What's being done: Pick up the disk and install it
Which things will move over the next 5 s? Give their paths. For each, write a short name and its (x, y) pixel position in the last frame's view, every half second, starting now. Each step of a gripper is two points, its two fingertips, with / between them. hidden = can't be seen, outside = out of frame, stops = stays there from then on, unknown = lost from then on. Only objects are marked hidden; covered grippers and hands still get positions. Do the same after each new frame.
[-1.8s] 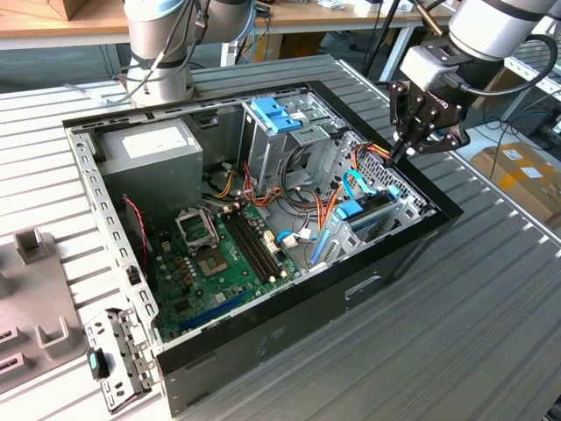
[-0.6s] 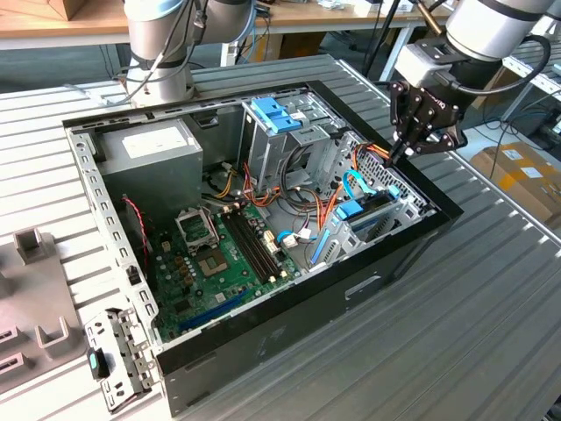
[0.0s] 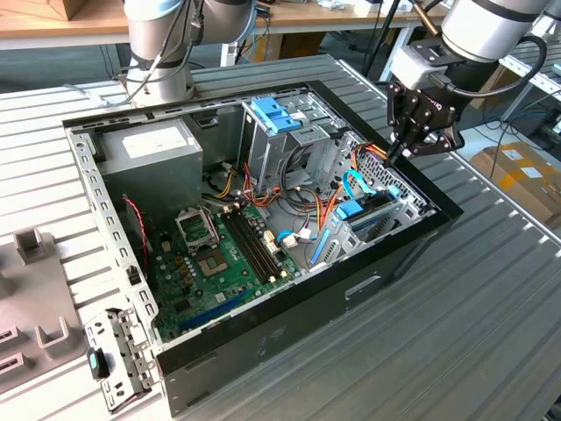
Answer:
multicolored power cable with black connector: (371, 153) (370, 153) (368, 155) (366, 159) (365, 161) (365, 163) (365, 165) (365, 167) (365, 168) stops
gripper: (395, 156)/(398, 159) (395, 157)/(397, 160) (392, 158)/(394, 162) (385, 163)/(387, 166) (384, 167)/(386, 171) (385, 172)/(388, 175) (385, 172)/(388, 175) (385, 172)/(388, 175) (386, 173)/(389, 176) (387, 176)/(390, 179) (387, 179)/(390, 183)

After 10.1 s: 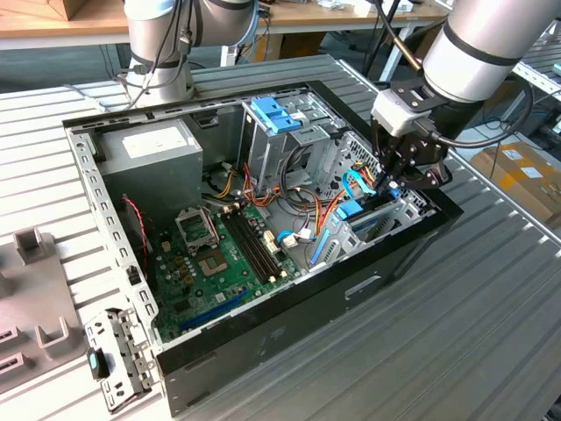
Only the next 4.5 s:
gripper: (382, 185)/(385, 189) (382, 186)/(385, 189) (381, 187)/(384, 190) (381, 189)/(383, 192) (380, 189)/(383, 192) (378, 185)/(386, 195) (375, 182)/(389, 198) (382, 170)/(396, 187) stops

